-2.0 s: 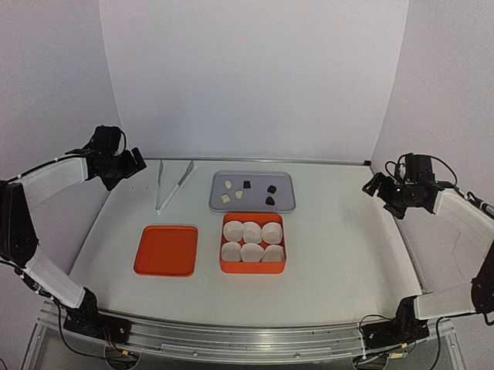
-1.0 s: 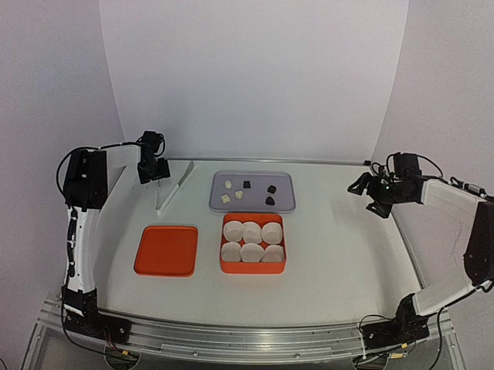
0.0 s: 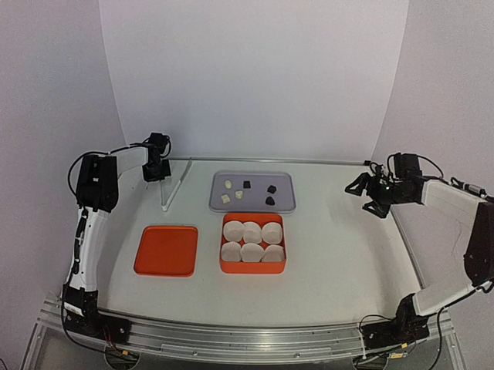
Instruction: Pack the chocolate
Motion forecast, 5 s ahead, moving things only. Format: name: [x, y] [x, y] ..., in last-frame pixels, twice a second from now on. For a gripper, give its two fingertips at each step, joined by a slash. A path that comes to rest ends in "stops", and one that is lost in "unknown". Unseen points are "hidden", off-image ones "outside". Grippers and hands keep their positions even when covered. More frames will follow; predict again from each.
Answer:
metal tongs with white handles: [173, 183] [193, 148] [210, 117] [219, 113] [221, 114] [223, 117] [223, 122] [249, 127] [293, 164] [303, 178] [299, 185]
robot's left gripper: [159, 177]/[160, 177] [192, 120]/[193, 120] [211, 114]/[211, 113] [222, 111]/[222, 110] [221, 111]/[221, 111] [224, 114]/[224, 114] [224, 119]/[226, 112] [209, 132]/[219, 113] [160, 147]/[184, 131] [155, 172]/[182, 160] [148, 178]/[174, 166]
robot's right gripper: [347, 189]/[364, 206] [283, 167]/[299, 176] [236, 144]/[239, 153] [219, 134]/[217, 147] [215, 134]/[212, 146] [214, 135]/[212, 146] [213, 139]/[213, 145] [236, 141]/[236, 147] [287, 177]/[295, 180] [310, 196]/[319, 194] [308, 198]/[315, 192]

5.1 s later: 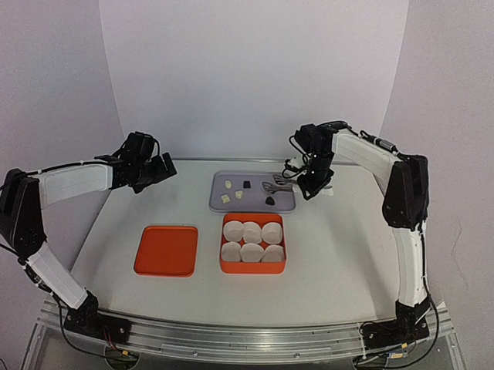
metal tongs with white handles: [298, 187] [297, 187] [298, 188] [298, 189] [298, 190] [298, 191] [298, 190] [305, 205] [313, 234] [314, 250] [310, 251]
square dark chocolate: [272, 189] [272, 189] [272, 189] [272, 189] [272, 188] [272, 187] [272, 184] [272, 195] [274, 224] [274, 245] [271, 250]
robot's left gripper: [147, 180]/[173, 167] [150, 182]/[175, 168] [151, 182]/[176, 169] [152, 183]/[176, 169] [151, 186]/[175, 172] [148, 187]/[172, 172] [146, 185]/[170, 169] [150, 186]/[173, 171] [165, 197]/[188, 184] stops
robot's right gripper: [307, 198]/[314, 191] [306, 197]/[313, 191] [308, 199]/[314, 193] [307, 200]/[313, 195] [307, 202]/[312, 197] [307, 203]/[312, 200] [307, 201]/[312, 197] [308, 214]/[314, 210] [323, 255]/[329, 250] [322, 266]/[328, 261] [320, 264]/[325, 258]

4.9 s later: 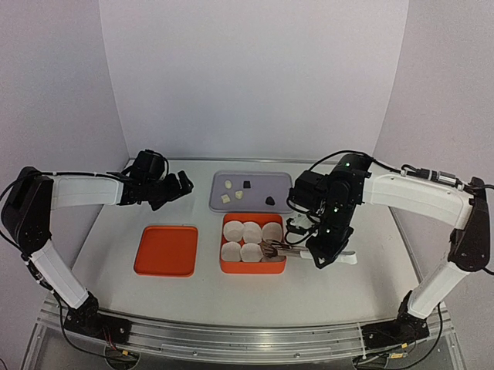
metal tongs with white handles: [309, 252] [309, 251] [308, 251] [308, 250] [304, 238] [305, 195] [301, 195] stops
rounded dark chocolate: [270, 201] [270, 201] [270, 201] [270, 201] [270, 201] [270, 201] [270, 201] [270, 201] [270, 199] [271, 196] [264, 193]
robot's right gripper: [319, 265]/[324, 259] [321, 263]/[326, 257] [319, 263]/[324, 257] [319, 262]/[326, 254] [314, 251]/[320, 242] [311, 205]/[319, 199] [305, 204]/[313, 199] [302, 209]/[309, 205] [303, 209]/[309, 205] [303, 208]/[309, 204] [311, 204]/[316, 200]

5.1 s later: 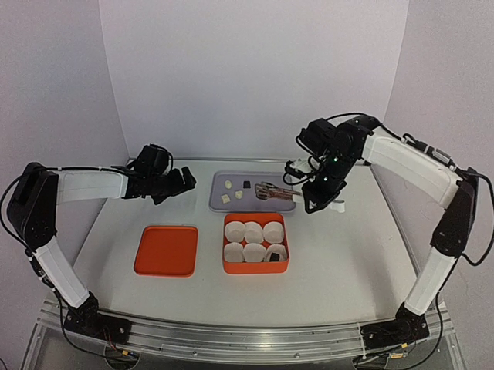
metal tongs with white handles: [299, 198] [297, 234] [294, 244] [292, 243] [291, 242] [288, 215] [277, 186] [265, 181] [263, 188] [262, 191] [262, 192]
rounded dark chocolate: [262, 193] [254, 235] [253, 249] [253, 250] [252, 256] stops
robot's right gripper: [308, 211]/[313, 206] [309, 248]/[313, 242] [305, 254]/[309, 249] [303, 253]/[307, 248] [302, 253]/[307, 246] [304, 233]/[310, 225] [279, 186]/[288, 182] [266, 193]/[276, 190] [264, 202]/[274, 199] stops

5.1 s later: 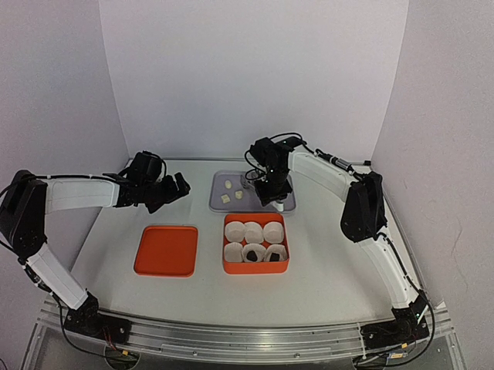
metal tongs with white handles: [262, 193] [264, 192] [266, 191] [271, 196] [276, 212] [275, 236] [279, 245] [277, 246] [276, 245] [276, 242] [275, 223]
square dark chocolate: [247, 184] [248, 184] [250, 182] [246, 187] [235, 204] [228, 233] [235, 247] [235, 248] [234, 251] [233, 256] [233, 256]
robot's right gripper: [264, 204]/[273, 202] [266, 203]/[274, 201] [269, 202]/[276, 199] [277, 198]/[283, 195] [289, 228]/[292, 225] [288, 248]/[291, 243] [291, 256]/[294, 252] [290, 256]/[293, 252] [289, 255]/[292, 251] [288, 255]/[292, 249] [293, 242]/[296, 235]

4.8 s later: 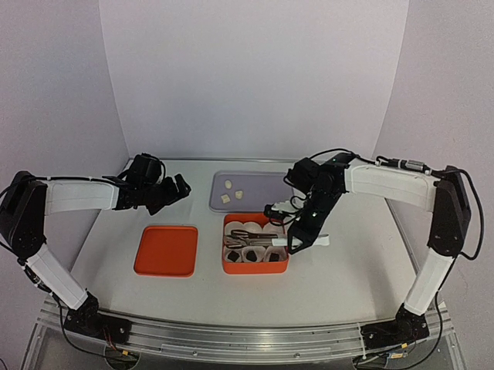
metal tongs with white handles: [276, 240] [274, 198] [268, 193] [267, 193] [267, 197] [267, 197] [267, 197] [268, 197] [273, 188] [294, 201] [300, 222]
white chocolate: [239, 194] [239, 194] [239, 194] [239, 194] [239, 194] [239, 194] [239, 193] [240, 192] [244, 182] [259, 192] [264, 214]
robot's right gripper: [290, 251]/[293, 245] [285, 207]/[290, 201] [276, 204]/[282, 198] [275, 205]/[282, 198] [276, 206]/[282, 200] [277, 208]/[283, 201] [278, 208]/[282, 203] [278, 208]/[282, 203] [280, 193]/[284, 189] [304, 213]/[310, 208] [309, 237]/[314, 231]

